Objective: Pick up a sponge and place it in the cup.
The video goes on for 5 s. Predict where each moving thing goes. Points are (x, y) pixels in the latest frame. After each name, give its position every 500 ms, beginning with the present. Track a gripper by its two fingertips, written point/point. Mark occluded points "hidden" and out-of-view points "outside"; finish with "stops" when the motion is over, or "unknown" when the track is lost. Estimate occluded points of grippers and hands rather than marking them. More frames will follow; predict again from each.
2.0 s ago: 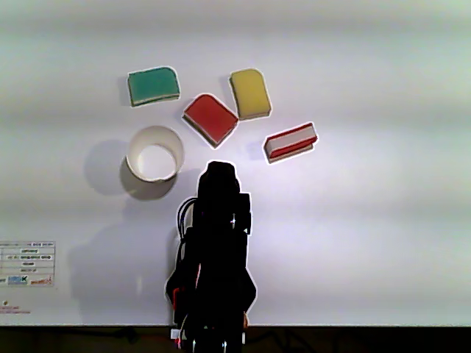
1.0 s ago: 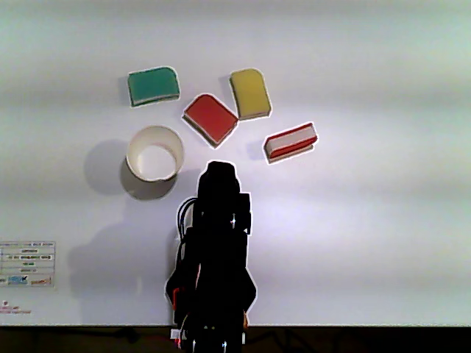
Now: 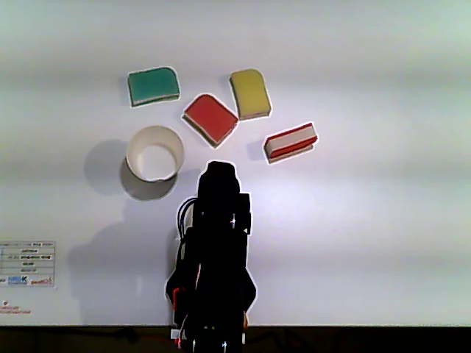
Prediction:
black robot gripper: (220, 175)/(220, 181) (222, 175)/(222, 181) (224, 178)/(224, 183) (227, 180)/(227, 186) (256, 146)/(255, 152) (286, 127)/(280, 143) (287, 124)/(283, 149) (289, 120)/(285, 154) (289, 122)/(285, 158) (290, 130)/(288, 155) (286, 130)/(286, 145)

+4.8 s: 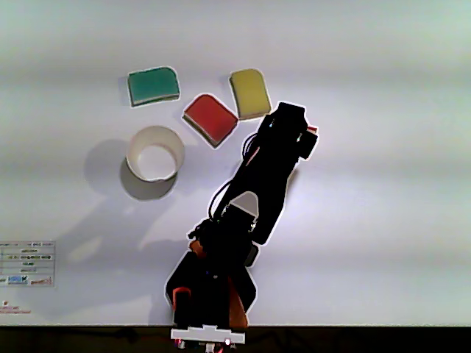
red and white sponge: (292, 140) (284, 128) (241, 99) (172, 120) (165, 143) (161, 148) (157, 153) stops
black robot gripper: (290, 135)/(290, 150) (280, 123)/(280, 138) (235, 94)/(235, 110) (173, 114)/(174, 130) (166, 138)/(168, 153) (164, 131)/(167, 158) (163, 123)/(167, 162) (184, 130)/(187, 158) (210, 139)/(211, 151) (221, 159)/(222, 166) (224, 172)/(223, 178)

